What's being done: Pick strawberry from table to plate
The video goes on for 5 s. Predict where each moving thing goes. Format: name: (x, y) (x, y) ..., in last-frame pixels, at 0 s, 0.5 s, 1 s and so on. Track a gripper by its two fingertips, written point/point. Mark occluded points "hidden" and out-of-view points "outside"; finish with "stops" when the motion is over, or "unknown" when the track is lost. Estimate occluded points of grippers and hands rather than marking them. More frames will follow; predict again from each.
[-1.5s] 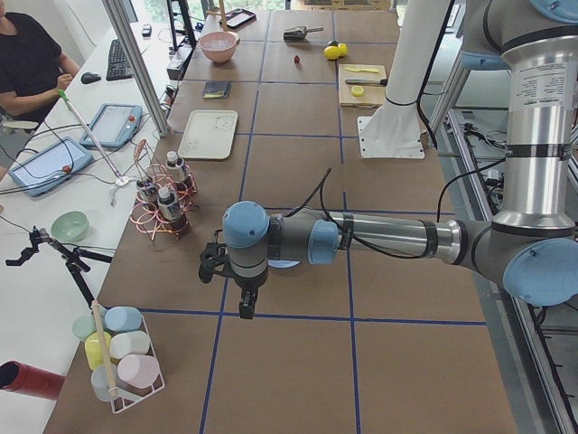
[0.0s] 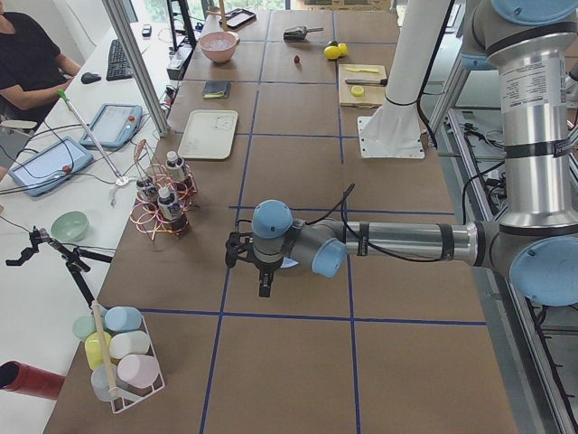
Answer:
blue plate: (282, 241) (282, 241) (282, 241) (282, 241) (282, 241) (285, 237) (287, 233) (278, 205) (260, 159) (264, 133) (287, 128)
robot's left gripper: (264, 291)/(268, 262) (287, 280)/(287, 253) (286, 279)/(286, 253) (279, 276)/(279, 257) (279, 272)/(279, 260) (281, 271)/(281, 261) (283, 263)/(284, 261) (274, 233)/(274, 232) (248, 172)/(248, 171) (274, 145)/(274, 144) (296, 143)/(296, 142)

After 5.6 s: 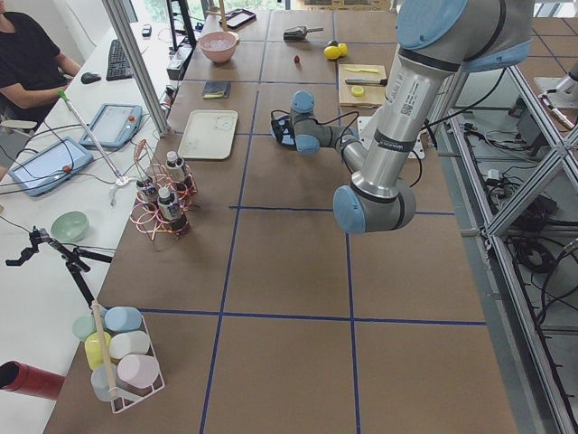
red strawberry: (296, 60) (296, 60) (296, 60) (296, 60) (296, 60) (296, 60) (295, 59) (294, 58) (289, 75) (284, 92) (285, 110)
robot's left gripper: (295, 147)/(292, 141) (277, 156)/(272, 137) (256, 156)/(255, 136) (242, 162)/(243, 142) (241, 164)/(243, 144) (242, 165)/(243, 145) (242, 165)/(243, 145) (241, 167)/(244, 148) (238, 184)/(244, 165) (220, 210)/(231, 191) (212, 233)/(226, 213)
robot's right gripper: (280, 2)/outside (279, 11)/(279, 6) (282, 39)/(283, 32) (290, 56)/(291, 48) (293, 62)/(294, 55) (295, 63)/(295, 55) (295, 62)/(295, 59) (292, 60)/(292, 57) (279, 67)/(280, 64) (279, 89)/(280, 86) (285, 120)/(285, 116)

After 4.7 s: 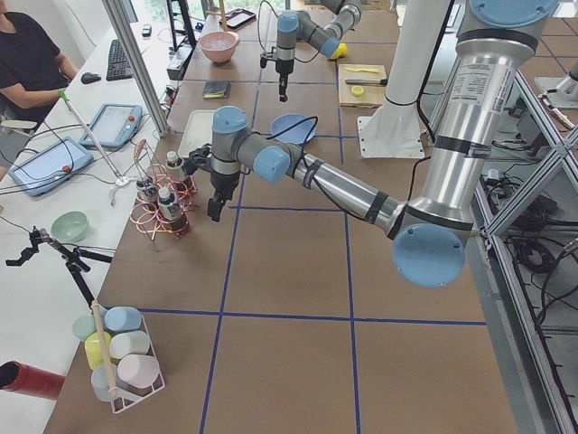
red strawberry: (283, 99) (286, 116) (288, 129) stops
robot's left gripper: (216, 220)/(228, 201) (211, 236)/(225, 216) (211, 238)/(225, 217) (210, 238)/(224, 218) (209, 239)/(223, 219) (209, 244)/(223, 222) (210, 282)/(225, 255) (224, 313)/(237, 282) (227, 315)/(239, 285) stops
robot's right gripper: (281, 101)/(282, 98) (286, 126)/(287, 122) (286, 133)/(287, 129) (287, 134)/(287, 129) (284, 127)/(286, 115) (278, 92)/(278, 79) (274, 48)/(272, 37) (283, 15)/(279, 7) (288, 4)/outside (284, 5)/outside (284, 6)/outside

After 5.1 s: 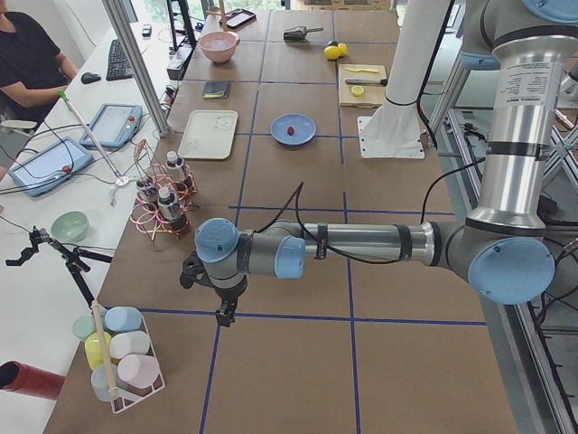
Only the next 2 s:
robot's left gripper: (231, 319)/(242, 288) (235, 323)/(245, 291) (242, 324)/(251, 291) stops

